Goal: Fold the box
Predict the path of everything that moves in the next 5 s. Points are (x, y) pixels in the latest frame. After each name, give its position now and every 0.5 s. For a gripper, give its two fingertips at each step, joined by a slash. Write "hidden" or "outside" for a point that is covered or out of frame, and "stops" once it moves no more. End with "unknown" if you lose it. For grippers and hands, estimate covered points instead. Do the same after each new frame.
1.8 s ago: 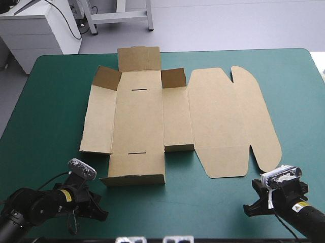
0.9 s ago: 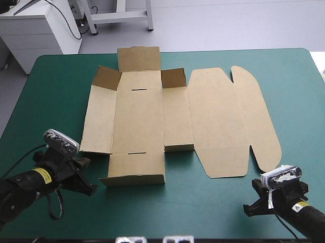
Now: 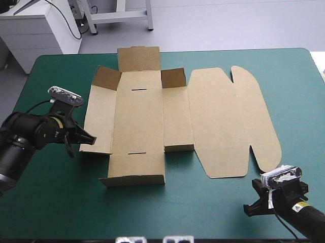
brown cardboard box: (180, 118) (180, 118) (180, 118) (180, 118) (180, 118) (180, 118) (180, 118) (181, 117) (183, 118) (186, 126) (188, 141)
left gripper: (94, 142)/(85, 135) (63, 130)/(49, 134) (51, 122)/(34, 134) (68, 121)/(53, 133) (81, 123)/(66, 135) (101, 130)/(87, 138) (108, 130)/(94, 138) (106, 129)/(99, 134) (107, 130)/(104, 133) (114, 124)/(113, 126) (126, 105)/(126, 108)

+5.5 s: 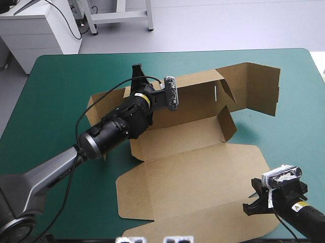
brown cardboard box: (190, 156) (191, 160) (192, 163) (192, 167) (192, 167) (191, 167) (190, 167) (188, 167) stops
left gripper: (137, 86)/(139, 90) (143, 92)/(144, 96) (148, 98)/(149, 102) (153, 103)/(153, 107) (154, 104)/(154, 107) stops
right gripper: (244, 209)/(252, 181) (244, 208)/(252, 179) (243, 206)/(252, 176) (243, 194)/(253, 166) (247, 136)/(256, 122) (250, 90)/(258, 87) (246, 90)/(252, 94) (248, 102)/(252, 106) (237, 136)/(241, 130) (235, 153)/(236, 135) (229, 153)/(237, 133)

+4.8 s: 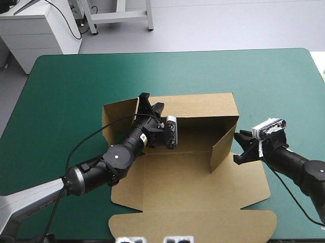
brown cardboard box: (186, 168) (186, 168) (186, 168) (187, 168) (188, 167) (190, 167) (194, 170) (197, 172) stops
left gripper: (155, 105)/(155, 108) (155, 105)/(155, 108) (157, 105)/(157, 109) (157, 105)/(160, 108) (155, 102)/(166, 105) (155, 99)/(173, 102) (165, 94)/(188, 103) (174, 89)/(202, 103) (134, 93)/(143, 98) (90, 98)/(78, 94) (86, 113)/(73, 104)
right gripper: (235, 159)/(235, 135) (219, 144)/(241, 130) (218, 139)/(238, 128) (218, 137)/(236, 126) (222, 136)/(232, 127) (225, 136)/(230, 128) (225, 136)/(229, 128) (224, 136)/(229, 128) (224, 136)/(229, 128) (224, 135)/(229, 127) (224, 125)/(229, 119)

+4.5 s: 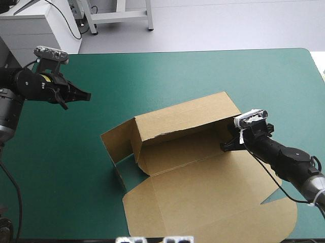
brown cardboard box: (198, 173) (197, 170) (196, 168) (196, 167) (196, 167) (196, 167) (196, 168) (196, 167) (197, 164) (198, 161) (209, 148)
left gripper: (90, 97)/(79, 93) (87, 113)/(74, 103) (83, 129)/(68, 113) (82, 136)/(66, 118) stops
right gripper: (224, 136)/(229, 128) (224, 126)/(229, 119) (223, 116)/(228, 111) (224, 114)/(230, 110) (226, 117)/(232, 115) (224, 118)/(235, 116) (220, 119)/(237, 116) (219, 118)/(235, 116) (220, 117)/(232, 115) (222, 116)/(229, 114) (241, 103)/(247, 102)

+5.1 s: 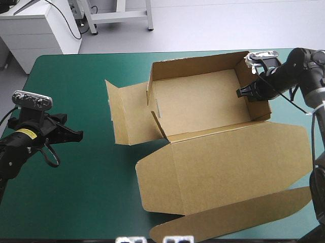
brown cardboard box: (213, 143) (211, 141) (214, 142) (211, 143) (204, 144) (197, 142) (188, 136) (186, 133) (185, 142) (184, 155) (184, 162)
left gripper: (82, 136)/(67, 118) (112, 121)/(110, 118) (132, 111)/(132, 109) (143, 105)/(143, 103) (146, 103)/(145, 101) (144, 99)/(144, 95) (144, 95)/(142, 91) (145, 96)/(137, 93) (144, 104)/(134, 101) (143, 115)/(135, 113) (144, 122)/(133, 119)
right gripper: (249, 98)/(255, 97) (248, 97)/(254, 95) (248, 97)/(254, 95) (242, 97)/(248, 96) (233, 98)/(240, 97) (228, 96)/(234, 95) (223, 92)/(229, 91) (222, 89)/(228, 88) (222, 98)/(228, 97) (222, 112)/(228, 110) (218, 120)/(229, 118)

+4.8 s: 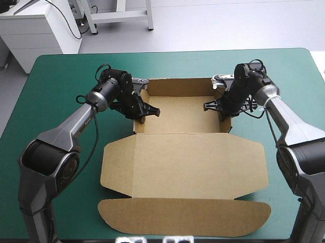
brown cardboard box: (184, 162) (183, 163) (183, 164) (183, 164) (183, 164) (183, 164) (183, 164) (187, 163) (217, 155) (248, 147) (266, 144)
left gripper: (142, 121)/(135, 119) (146, 123)/(130, 119) (149, 123)/(126, 117) (146, 107)/(131, 101) (136, 99)/(129, 90) (110, 134)/(103, 114) (87, 195)/(79, 170) (85, 222)/(77, 196) (86, 221)/(80, 195) (88, 220)/(82, 194) (89, 219)/(82, 193)
right gripper: (221, 119)/(227, 117) (215, 121)/(230, 119) (209, 122)/(232, 120) (210, 117)/(233, 113) (212, 112)/(235, 107) (215, 109)/(235, 103) (214, 109)/(234, 104) (216, 114)/(236, 110) (251, 108)/(266, 106) (287, 103)/(296, 102) outside

